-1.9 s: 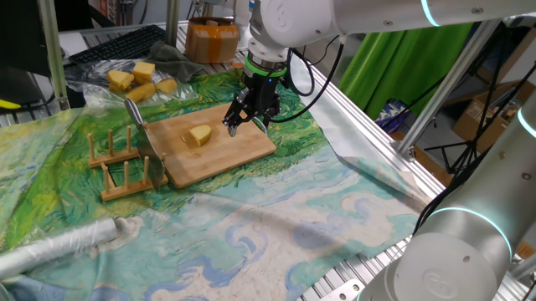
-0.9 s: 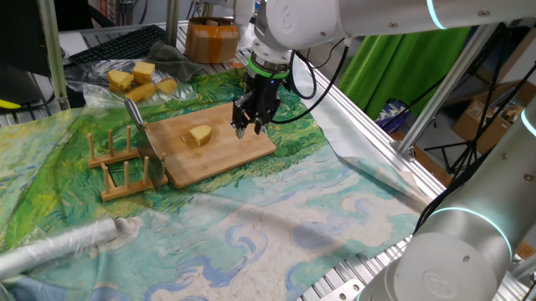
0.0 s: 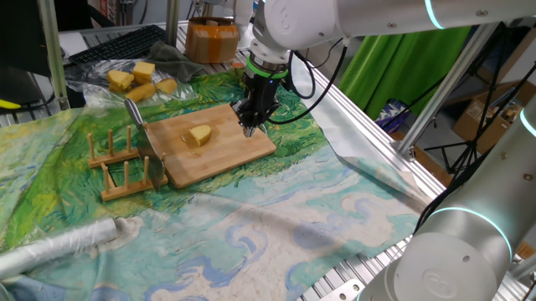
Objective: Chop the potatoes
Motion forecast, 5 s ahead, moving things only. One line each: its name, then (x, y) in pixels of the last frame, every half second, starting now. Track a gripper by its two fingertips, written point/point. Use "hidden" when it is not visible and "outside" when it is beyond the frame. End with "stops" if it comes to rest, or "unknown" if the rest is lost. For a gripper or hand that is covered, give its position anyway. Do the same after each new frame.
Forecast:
gripper: (247, 135)/(247, 135) (247, 135)/(247, 135) (246, 135)/(246, 135) (246, 135)/(246, 135) (246, 135)/(246, 135) (246, 135)/(246, 135) (246, 135)/(246, 135) (246, 135)/(246, 135) (246, 135)/(246, 135) (239, 136)/(239, 136) (218, 136)/(218, 136)

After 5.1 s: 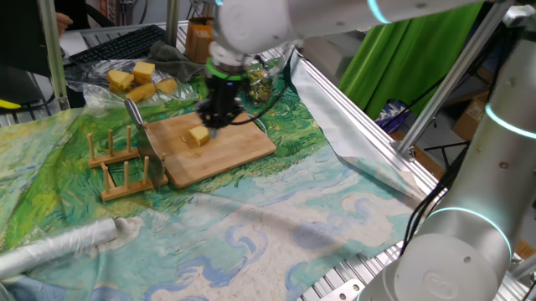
gripper: (212, 136)/(212, 136) (192, 137)/(192, 137) (178, 138)/(178, 138) (170, 138)/(170, 138) (169, 139)/(169, 139) (169, 138)/(169, 138) (169, 138)/(169, 138) (170, 139)/(170, 139) (166, 138)/(167, 138) (154, 140)/(162, 139) (148, 141)/(156, 140)

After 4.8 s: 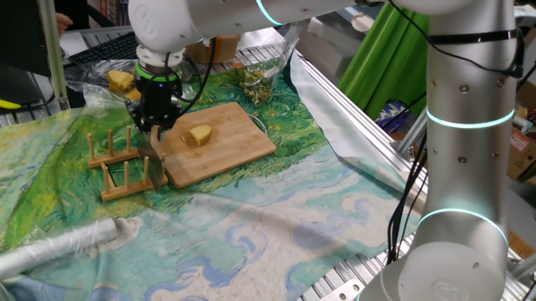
steel cleaver: (147, 149) (147, 149) (147, 149) (147, 149) (147, 149) (147, 149) (147, 149) (146, 150) (146, 149) (147, 143) (151, 132)
gripper: (150, 140)/(157, 139) (144, 143)/(151, 142) (141, 146)/(149, 145) (142, 148)/(149, 147) (142, 153)/(149, 152) (141, 157)/(149, 156) (141, 157)/(149, 156) (143, 157)/(144, 157) (141, 156)/(142, 156) (144, 150)/(145, 150) (145, 138)/(145, 138)

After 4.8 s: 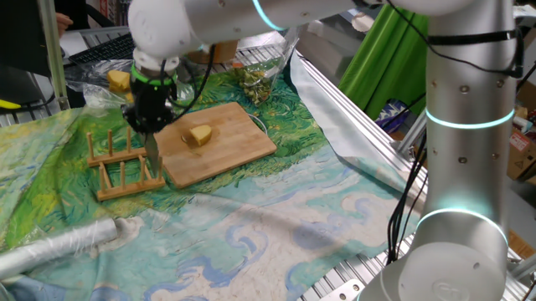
steel cleaver: (148, 137) (156, 124) (163, 111) (173, 110) (186, 113) (198, 116) (198, 117) (199, 117) (198, 120) (194, 124) (190, 130)
gripper: (145, 140)/(146, 140) (147, 126)/(148, 126) (156, 114)/(156, 114) (171, 113)/(172, 112) (183, 115)/(184, 115) (189, 115)/(190, 114) (189, 116)/(190, 116) (191, 116)/(192, 116) (191, 119)/(191, 119) (187, 124)/(187, 123) (182, 130)/(183, 130)

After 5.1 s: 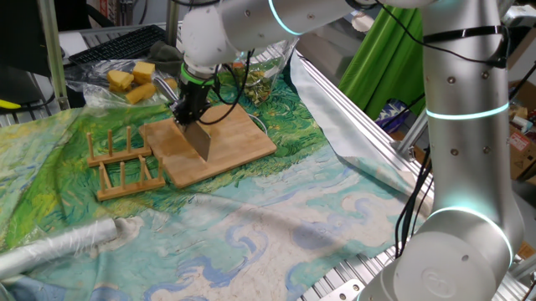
steel cleaver: (190, 130) (190, 131) (190, 131) (193, 126) (198, 120) (199, 119) (199, 119) (199, 119) (200, 119) (202, 121) (204, 124)
gripper: (183, 130)/(183, 130) (182, 131)/(182, 131) (183, 131)/(183, 131) (187, 125)/(187, 125) (191, 119)/(191, 119) (191, 119)/(192, 119) (191, 119)/(192, 119) (191, 119)/(192, 119) (192, 119)/(192, 119) (194, 121)/(195, 121) (197, 124)/(197, 124)

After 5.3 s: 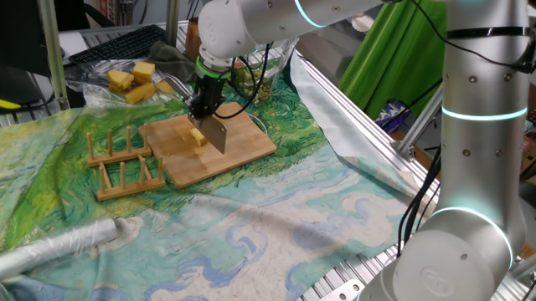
steel cleaver: (204, 125) (204, 127) (204, 128) (205, 130) (208, 130) (209, 130) (204, 133) (200, 137) stops
gripper: (197, 125)/(197, 124) (197, 127)/(197, 127) (197, 129)/(197, 129) (196, 131)/(197, 131) (198, 130)/(198, 130) (200, 129)/(200, 128) (198, 128)/(199, 128) (194, 136)/(194, 136) stops

